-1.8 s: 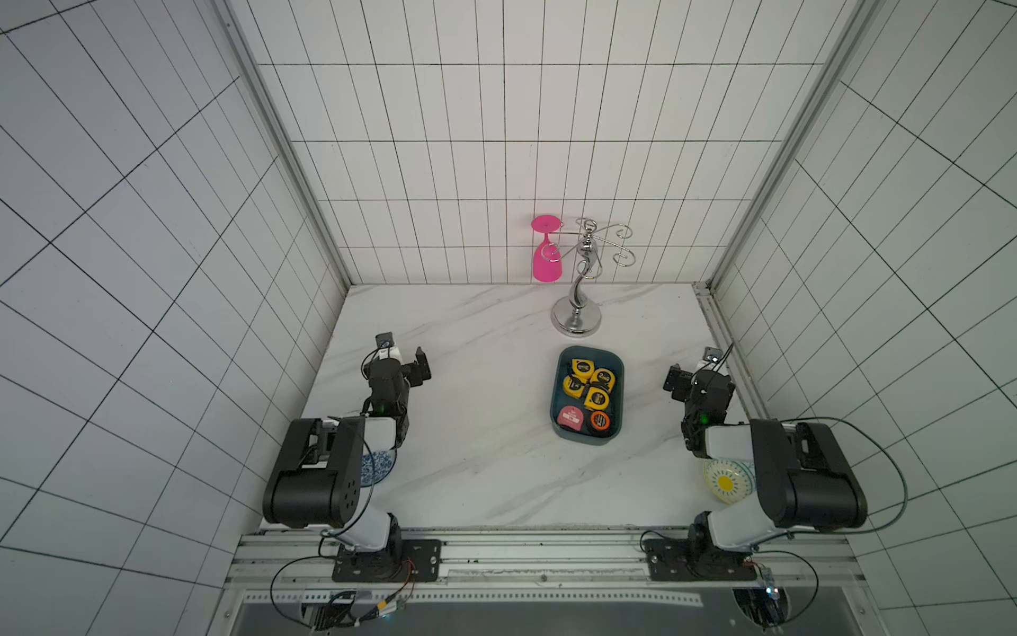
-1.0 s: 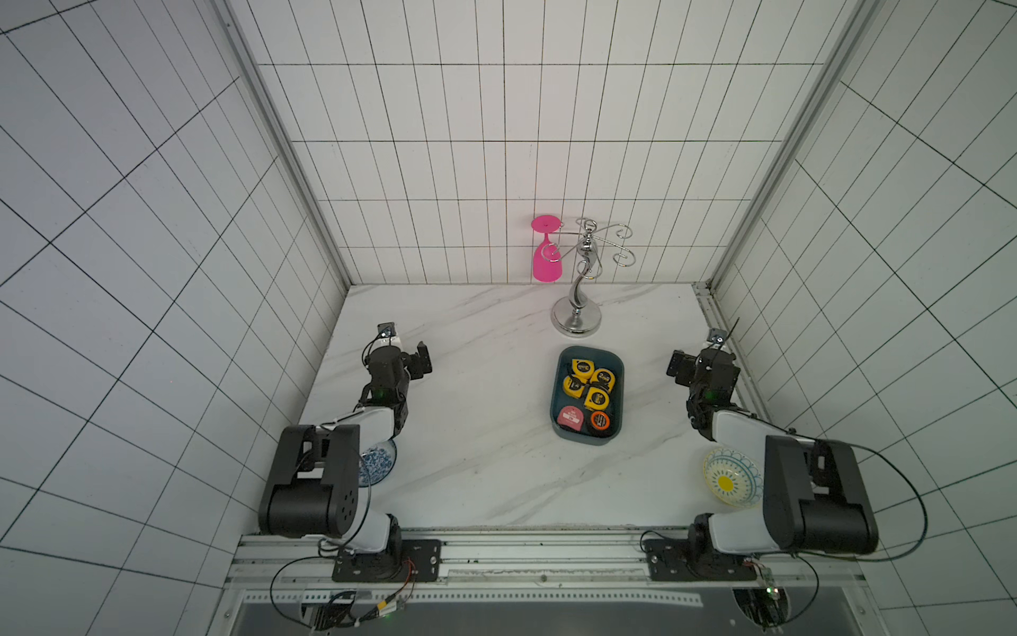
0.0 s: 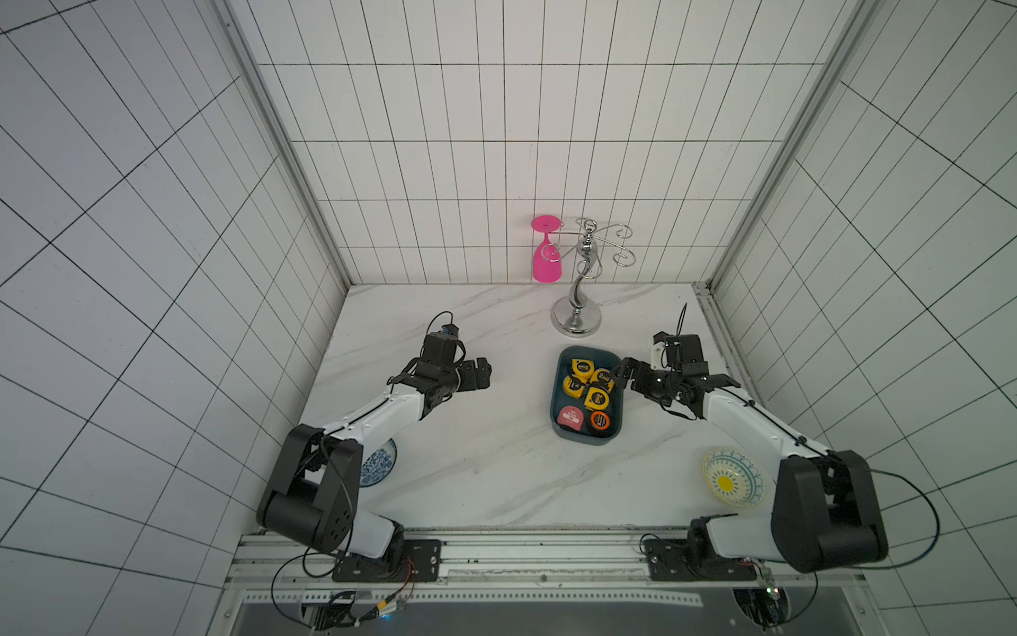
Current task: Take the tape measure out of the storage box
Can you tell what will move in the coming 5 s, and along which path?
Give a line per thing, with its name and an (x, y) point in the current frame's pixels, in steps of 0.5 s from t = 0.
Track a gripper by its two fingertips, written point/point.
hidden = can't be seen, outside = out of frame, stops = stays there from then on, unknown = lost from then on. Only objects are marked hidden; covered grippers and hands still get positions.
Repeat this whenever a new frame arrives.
dark teal storage box: (588, 393) (583, 393) (573, 393) (564, 393) (545, 395) (524, 398) stops
yellow tape measure: (574, 386) (569, 386) (557, 387) (548, 388) (530, 390) (508, 394) stops
yellow tape measure: (596, 399) (593, 397) (582, 397) (574, 396) (556, 398) (535, 400) stops
yellow tape measure: (582, 369) (577, 369) (564, 369) (553, 369) (535, 371) (511, 374) hidden hidden hidden hidden hidden
yellow tape measure: (604, 380) (597, 378) (585, 377) (575, 375) (557, 376) (535, 378) stops
pink tape measure: (570, 418) (567, 417) (558, 417) (550, 418) (533, 421) (512, 425) stops
orange and black tape measure: (599, 421) (596, 420) (586, 419) (578, 418) (561, 419) (540, 422) stops
robot's left gripper: (456, 373)/(490, 369) (478, 373)/(511, 369) (506, 387)/(540, 386) (506, 389)/(534, 389) (486, 393)/(515, 391) (453, 402)/(484, 399) (488, 379)/(522, 380) (492, 395)/(520, 398) stops
robot's right gripper: (610, 374)/(641, 387) (584, 377)/(614, 389) (564, 375)/(593, 384) (569, 372)/(600, 381) (570, 372)/(600, 381) (569, 373)/(600, 382) (570, 378)/(601, 386) stops

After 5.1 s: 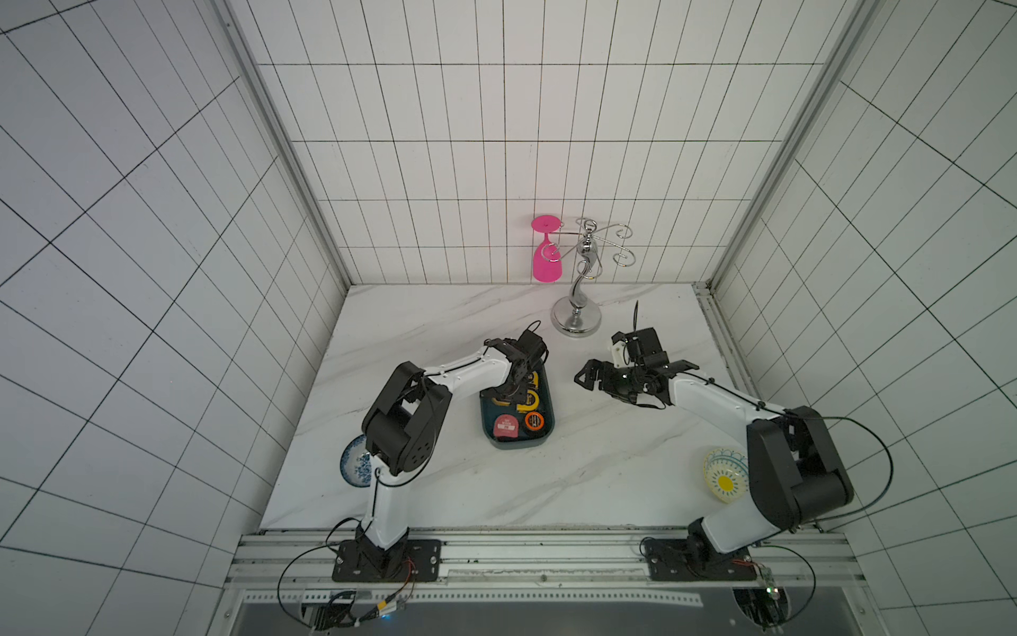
yellow tape measure: (502, 396) (502, 396) (502, 393) (507, 378) hidden (559, 350) (574, 352) (589, 355) (594, 354) (601, 348) (616, 360)
robot's left gripper: (489, 393)/(514, 396) (491, 394)/(511, 397) (490, 392)/(511, 394) (496, 377)/(518, 375) (515, 349)/(538, 344) (546, 350)/(566, 341) (570, 349)/(591, 339) (579, 355)/(600, 344) (583, 355)/(603, 343) (529, 345)/(563, 325) (487, 360)/(524, 345)
robot's right gripper: (576, 379)/(606, 389) (576, 379)/(605, 390) (575, 380)/(605, 390) (576, 377)/(604, 387) (579, 371)/(606, 379) (578, 373)/(602, 374) (580, 360)/(602, 357) (582, 355)/(599, 352) (587, 352)/(594, 351) (602, 352)/(609, 353) (618, 364)/(623, 368)

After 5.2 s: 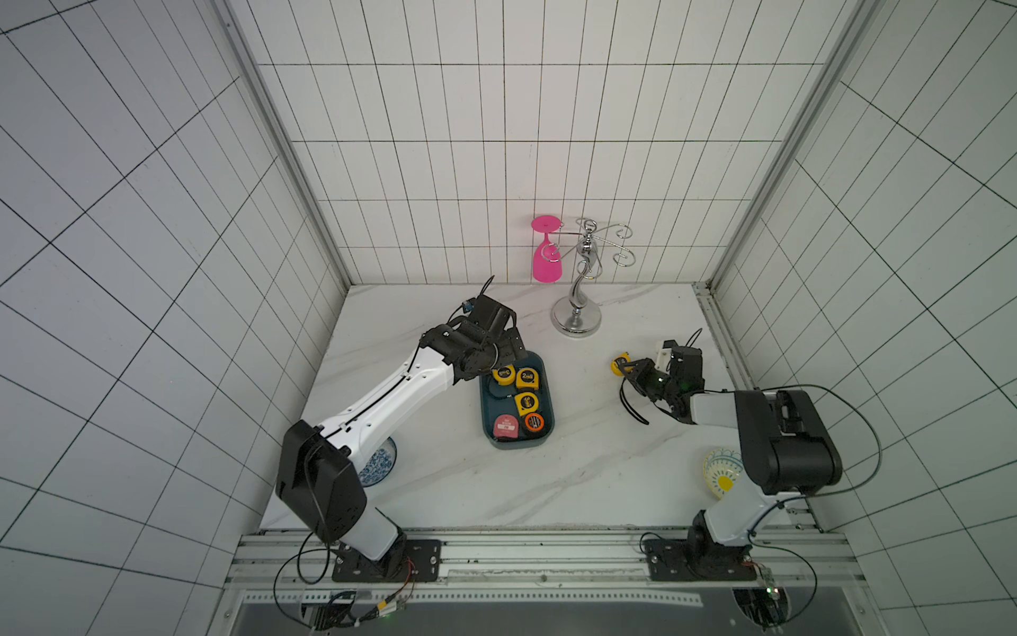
yellow tape measure: (528, 404) (528, 404) (528, 404) (528, 404) (528, 404) (528, 404) (526, 403) (522, 401) (524, 385) (525, 366) (528, 351)
robot's left gripper: (481, 362)/(519, 347) (478, 364)/(515, 349) (478, 365)/(516, 350) (492, 388)/(528, 378) (510, 401)/(542, 393) (512, 405)/(543, 399) (515, 407)/(541, 402) (515, 405)/(535, 400) (511, 383)/(532, 376) (513, 349)/(534, 339) (519, 352)/(537, 337)
robot's right gripper: (621, 365)/(625, 371) (621, 364)/(626, 372) (619, 363)/(632, 380) (627, 360)/(650, 383) (632, 361)/(655, 383) (630, 363)/(653, 385) (630, 361)/(652, 383) (621, 362)/(643, 383) (596, 361)/(618, 376) (564, 365)/(587, 372) (537, 358)/(561, 356)

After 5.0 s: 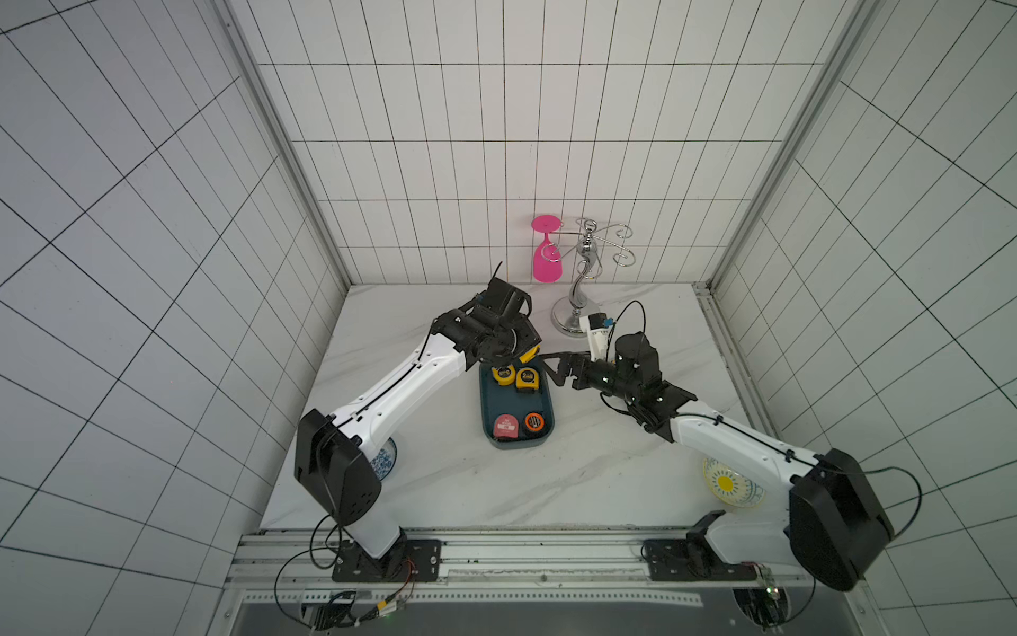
yellow tape measure: (528, 351) (536, 351) (539, 356) (564, 350) (587, 349) (587, 368) stops
robot's left gripper: (518, 350)/(537, 336) (527, 351)/(544, 335) (530, 356)/(545, 339) (514, 354)/(541, 326) (492, 364)/(522, 338) (488, 364)/(518, 338) (486, 368)/(517, 343) (486, 377)/(521, 359) (491, 375)/(526, 365) (488, 380)/(517, 374) (489, 377)/(516, 372)
robot's right gripper: (538, 358)/(562, 356) (532, 353)/(551, 350) (533, 349)/(540, 348) (545, 350)/(551, 350) (586, 348)/(591, 352) (586, 364)/(591, 369) (583, 361)/(593, 372) (586, 358)/(605, 376) (592, 360)/(613, 378) stops

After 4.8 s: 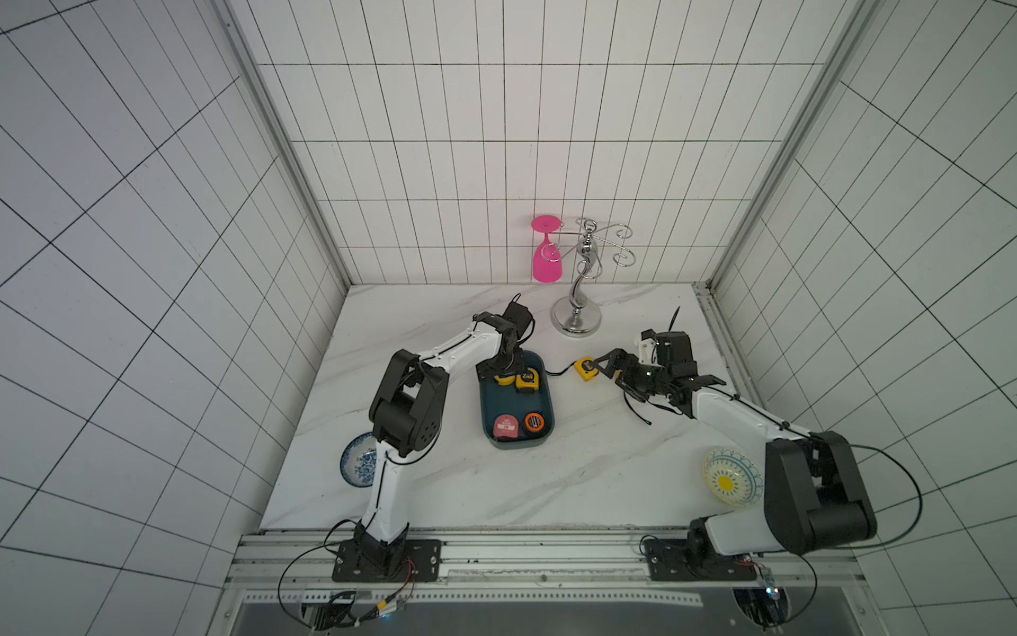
yellow tape measure: (504, 375) (502, 375) (502, 375) (502, 372) hidden (553, 339) (559, 349) (565, 353) (570, 358) (575, 369) (580, 380)
robot's left gripper: (488, 378)/(516, 372) (489, 377)/(514, 372) (492, 378)/(512, 374) (494, 371)/(515, 364) (517, 353)/(538, 343) (541, 339)/(562, 327) (551, 351)/(570, 336) (558, 356)/(575, 339) (559, 357)/(576, 340) (530, 355)/(559, 328) (507, 367)/(538, 343)
robot's right gripper: (594, 363)/(616, 380) (594, 362)/(616, 380) (593, 360)/(615, 378) (590, 361)/(613, 377) (576, 357)/(600, 366) (575, 357)/(597, 361) (565, 355)/(586, 354) (561, 351)/(578, 351) (562, 350)/(567, 349) (588, 357)/(594, 359) (585, 379)/(591, 384)

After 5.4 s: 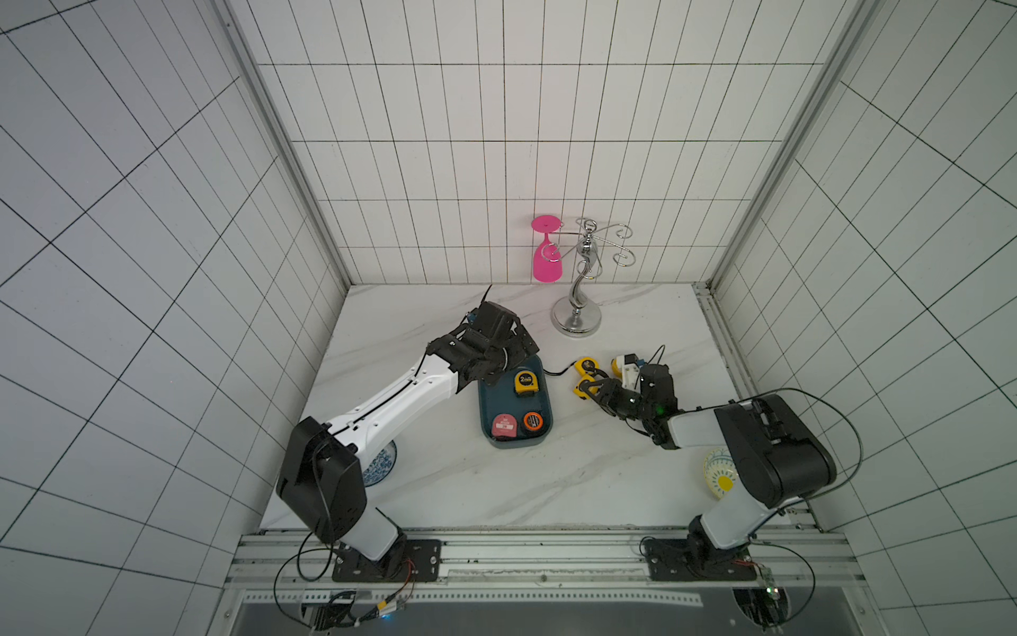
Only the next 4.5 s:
robot's left gripper: (503, 368)/(534, 344) (501, 371)/(531, 347) (498, 375)/(531, 355) (500, 384)/(536, 375) (503, 387)/(539, 386) (508, 390)/(543, 388) (498, 384)/(533, 383) (507, 374)/(542, 376) (511, 380)/(531, 383) (505, 387)/(527, 387)
robot's right gripper: (583, 386)/(589, 391) (581, 394)/(590, 404) (584, 392)/(601, 406) (586, 390)/(607, 406) (591, 389)/(613, 405) (592, 389)/(615, 406) (592, 384)/(615, 401) stops

